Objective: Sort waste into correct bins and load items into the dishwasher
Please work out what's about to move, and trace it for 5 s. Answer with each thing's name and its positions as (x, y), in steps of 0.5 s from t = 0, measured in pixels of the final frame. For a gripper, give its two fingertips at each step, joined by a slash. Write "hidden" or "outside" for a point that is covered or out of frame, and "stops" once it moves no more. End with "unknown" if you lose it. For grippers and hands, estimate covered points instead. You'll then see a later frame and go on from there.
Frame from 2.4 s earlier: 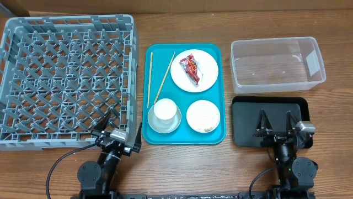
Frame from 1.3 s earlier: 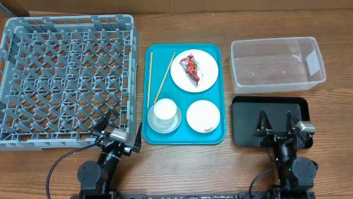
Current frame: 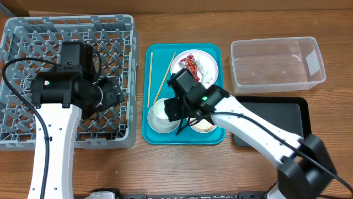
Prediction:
white cup: (164, 109) (164, 103) (164, 97) (164, 90) (162, 82) (161, 78) (146, 68) (110, 96) (95, 120) (97, 125) (100, 126)
robot's left gripper: (100, 105)/(122, 95) (98, 108)/(123, 98) (157, 77)/(158, 85) (165, 81)/(163, 92) (165, 80)/(163, 92) (165, 80)/(163, 90) (147, 72)/(149, 78) (102, 108)/(118, 100) (80, 132)/(97, 122) (82, 130)/(106, 115) (110, 95)/(137, 92)
robot's right gripper: (166, 111)/(180, 107) (177, 106)/(177, 106) (188, 81)/(188, 81) (173, 74)/(173, 74) (173, 69)/(173, 69) (174, 74)/(174, 68) (198, 66)/(200, 57) (192, 95)/(211, 96) (191, 98)/(211, 97) (191, 98)/(212, 98) (195, 86)/(211, 85)

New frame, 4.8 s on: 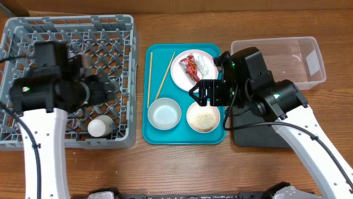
red wrapper: (190, 69) (190, 69) (190, 67) (194, 61) (226, 35) (242, 72) hidden hidden hidden hidden hidden
crumpled white napkin: (201, 68) (201, 68) hidden hidden (199, 68) (199, 68) hidden hidden hidden (242, 67) hidden
robot's left gripper: (89, 99)/(115, 90) (121, 92)/(145, 93) (102, 86)/(138, 90) (107, 83)/(142, 86) (114, 79)/(147, 80) (121, 78)/(151, 78) (129, 82)/(157, 79) (103, 74)/(138, 72) (86, 91)/(126, 91) (90, 87)/(128, 87) (94, 91)/(131, 90)
robot's right gripper: (191, 93)/(212, 92) (192, 82)/(207, 80) (186, 77)/(196, 76) (194, 81)/(194, 81) (243, 51)/(244, 51) (235, 66)/(252, 69) (189, 65)/(203, 62) (206, 73)/(208, 73) (212, 60)/(212, 60) (244, 71)/(247, 71) (227, 75)/(245, 76)

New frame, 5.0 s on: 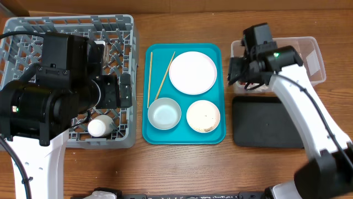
pinkish-white bowl: (203, 116) (203, 116) (203, 116) hidden hidden hidden hidden (238, 108) (242, 111) (248, 114) (258, 109)
white rice: (204, 119) (204, 119) hidden hidden hidden hidden hidden (239, 112) hidden hidden (266, 128)
robot's left gripper: (94, 91)/(131, 90) (57, 126)/(100, 119) stops
robot's right gripper: (227, 75)/(245, 76) (211, 109)/(225, 109) (195, 122)/(206, 119) (182, 125)/(190, 120) (188, 125)/(189, 124) (188, 126)/(190, 124) (192, 124)/(192, 124) (215, 105)/(215, 105) (236, 117)/(236, 117) (248, 110)/(248, 110) (262, 103)/(262, 103)

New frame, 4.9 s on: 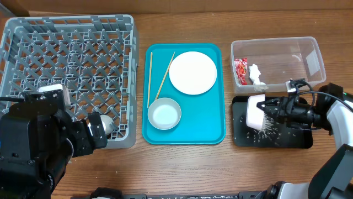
pinkish-white bowl: (255, 112) (261, 109) (265, 108) (267, 107) (263, 106) (228, 114) (213, 108) (203, 111) stops
robot's right gripper: (258, 106)/(258, 106) (270, 101)/(270, 101) (277, 99)/(277, 99) (275, 101)/(275, 101) (269, 101)/(269, 101) (223, 115)/(223, 115) (199, 110)/(199, 110) (188, 116)/(203, 111) (193, 108)/(220, 96) (231, 73)/(264, 64) (273, 92)/(308, 91)

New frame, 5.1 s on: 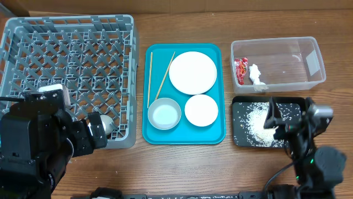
light grey bowl: (164, 114) (164, 114) (164, 114) (164, 114) (164, 114) (164, 114) (164, 114) (163, 116) (157, 114) (143, 98) (101, 81)
robot's left gripper: (56, 125)/(99, 117) (56, 125)/(99, 117) (56, 125)/(99, 117) (57, 125)/(99, 117) (87, 105)/(124, 101) (155, 108)/(172, 110) (179, 122)/(186, 125) (174, 127)/(180, 129) (174, 126)/(174, 126) (158, 92)/(158, 92) (98, 75)/(98, 75)
robot's right gripper: (272, 100)/(306, 100) (262, 112)/(293, 111) (260, 112)/(290, 111) stops

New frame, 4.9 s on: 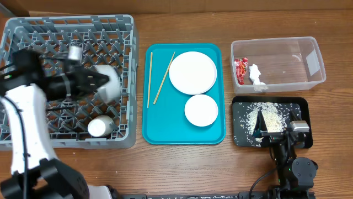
light grey bowl: (107, 83) (79, 73) (62, 69) (51, 69) (37, 76) (36, 76) (39, 75) (33, 86) (42, 95) hidden (41, 101)
robot's left gripper: (107, 77)/(107, 77) (68, 70)/(68, 70) (61, 64)/(61, 64) (55, 66)/(55, 66) (34, 74)/(34, 74) (34, 73)/(34, 73) (37, 74)/(37, 74) (29, 87)/(29, 87) (31, 97)/(23, 84) (97, 69)/(116, 65) (193, 102)/(208, 111)

